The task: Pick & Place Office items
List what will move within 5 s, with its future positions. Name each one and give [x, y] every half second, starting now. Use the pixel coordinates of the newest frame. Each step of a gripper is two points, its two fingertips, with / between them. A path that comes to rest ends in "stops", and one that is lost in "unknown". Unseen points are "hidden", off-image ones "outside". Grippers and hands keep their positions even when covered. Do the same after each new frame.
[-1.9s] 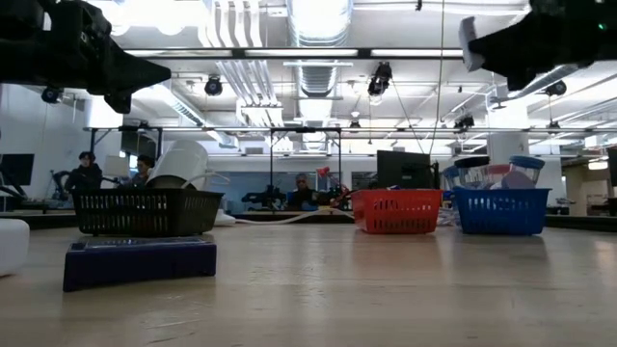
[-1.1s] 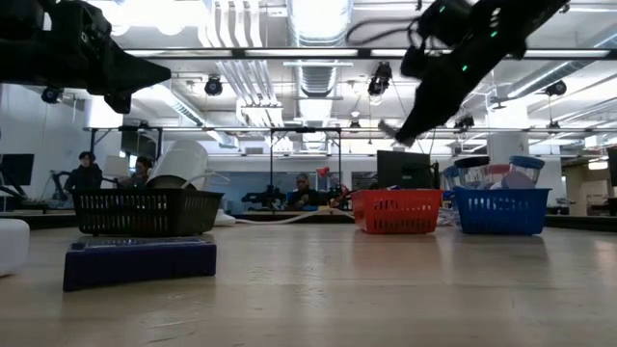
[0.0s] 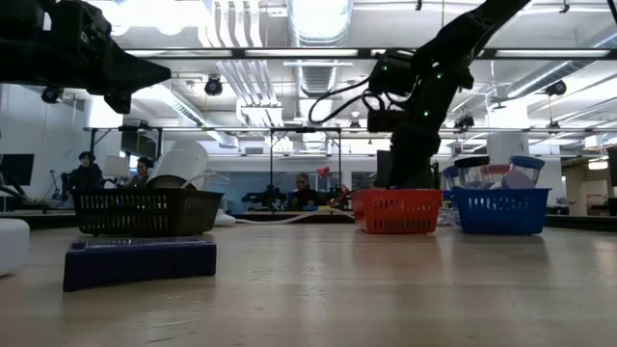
robot's left gripper: [170, 74]/[170, 73] [170, 74]/[170, 73] [170, 74]/[170, 73] [171, 76]/[171, 76] [171, 85]/[171, 84] [170, 108]/[170, 107] [170, 60]/[170, 59] [149, 95]/[148, 94] [103, 150]/[85, 132] [25, 185]/outside [21, 225]/outside
robot's right gripper: [389, 194]/[389, 194] [381, 96]/[378, 105] [459, 6]/[458, 8] [499, 8]/[499, 8] [498, 30]/[498, 30] [496, 50]/[496, 50] [496, 52]/[496, 52] [495, 52]/[495, 53] [493, 53]/[492, 54] [490, 56]/[489, 56] [489, 57]/[489, 58]

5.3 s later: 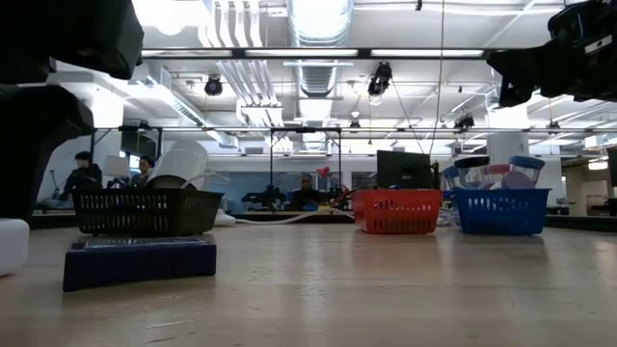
white power adapter: [10, 247] [10, 247] [11, 247] [89, 60] hidden [147, 52] [145, 66] [149, 78] [147, 128] [142, 178] [141, 189]
robot's left gripper: [20, 241]/outside [19, 246]/outside outside [87, 96]/[39, 55] outside [152, 38]/[139, 13] [147, 80]/[134, 60] [153, 85]/[148, 65] [146, 115]/[152, 105] [138, 185]/[145, 185] [148, 191]/[159, 190]

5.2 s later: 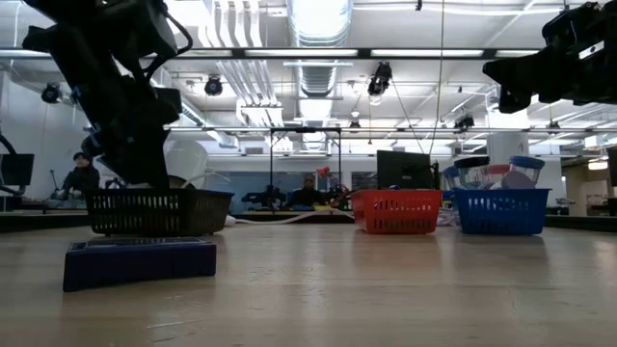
robot's left gripper: [153, 193]/[168, 192] [153, 203]/[169, 206] [158, 200]/[173, 203] [164, 195]/[179, 199] [165, 188]/[178, 193] [167, 157]/[179, 160] [178, 76]/[188, 72] [163, 71]/[168, 68] [157, 101]/[157, 101] outside [125, 27]/[124, 27]

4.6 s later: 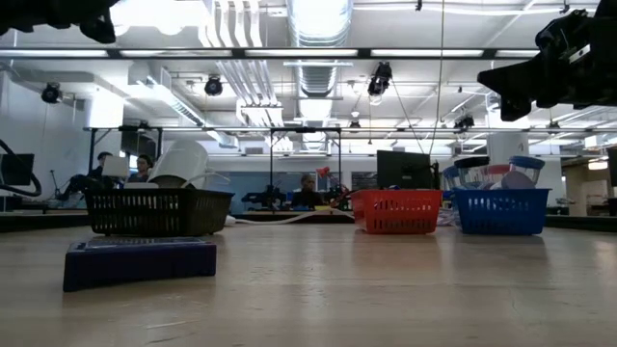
robot's left gripper: outside [126, 20]/[124, 19] outside [121, 26]/[121, 26] [140, 55]/[140, 54] [139, 35]/[139, 35] [139, 34]/[138, 34] [140, 35]/[139, 34] [140, 36]/[139, 35] [141, 43]/[140, 42] [140, 31]/[139, 31]
robot's right gripper: [479, 77]/[478, 77] [478, 78]/[478, 78] [480, 65]/[479, 65] [488, 33]/[488, 34] [521, 5]/[521, 5] outside outside outside outside/[597, 113] outside outside

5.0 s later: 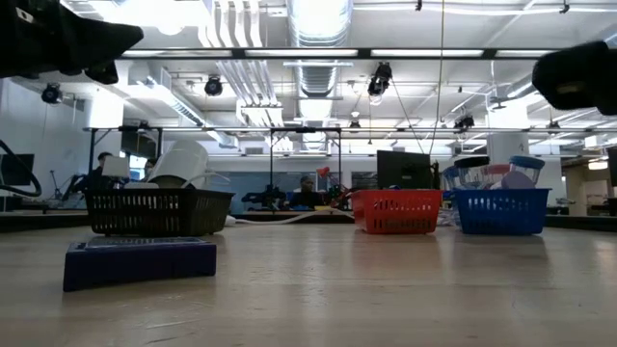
small light blue and white item: hidden hidden hidden hidden hidden hidden [532, 8] [532, 26] [502, 31] [393, 55] [241, 112]
robot's right gripper: outside outside outside outside outside outside outside/[522, 13] [544, 13]/[522, 31] [523, 34]/[506, 51] [416, 20]/[407, 35] [230, 95]/[236, 102]

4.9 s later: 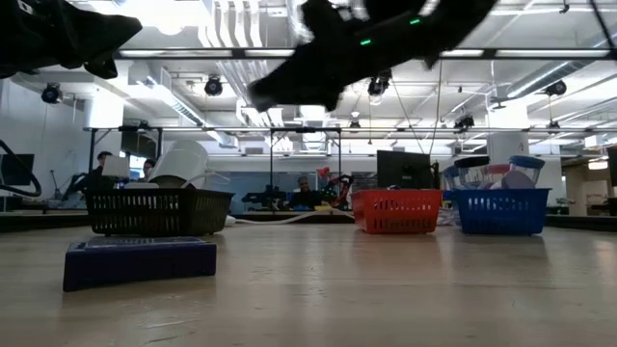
small light blue and white item: [263, 95] [180, 157] [175, 170] [170, 184] [168, 189] stops
robot's left gripper: [138, 22]/[137, 22] [138, 22]/[137, 22] [138, 21]/[137, 21] [137, 19]/[137, 18] [137, 19]/[136, 18] [137, 19]/[136, 18] [140, 23]/[139, 22] [147, 42]/[147, 41] [171, 40]/[171, 40] [201, 57]/[201, 55] [172, 128]/[170, 100]
robot's right gripper: [268, 81]/[272, 89] [180, 138]/[189, 140] [173, 167]/[183, 166] [181, 150]/[194, 151] outside outside outside [510, 7]/[510, 7] [502, 14]/[502, 14] [483, 38]/[483, 38] [483, 39]/[483, 39]

